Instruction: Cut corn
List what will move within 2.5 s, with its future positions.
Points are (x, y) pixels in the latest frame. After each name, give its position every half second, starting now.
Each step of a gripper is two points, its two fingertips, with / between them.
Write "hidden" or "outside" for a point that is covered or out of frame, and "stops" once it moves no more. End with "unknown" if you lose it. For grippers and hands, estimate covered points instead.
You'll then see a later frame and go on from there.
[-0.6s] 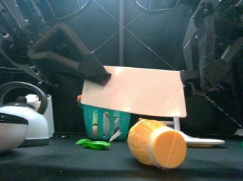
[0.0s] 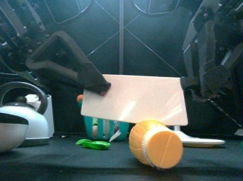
toy cleaver with black handle: (137, 99) (134, 111) (133, 123) (131, 129) (129, 116) (128, 109)
large toy corn piece: (156, 144) (152, 142) (181, 143) (207, 144) (221, 145) (229, 146)
left gripper: (107, 90)/(104, 88) (105, 104)/(102, 102) (105, 118)/(102, 115) (106, 126)/(103, 123) (106, 110)/(103, 108) (106, 101)/(103, 99)
right gripper: (207, 93)/(197, 97) (204, 106)/(195, 109) (194, 115)/(187, 116) (186, 120)/(180, 120) (185, 113)/(178, 113) (184, 108)/(178, 108)

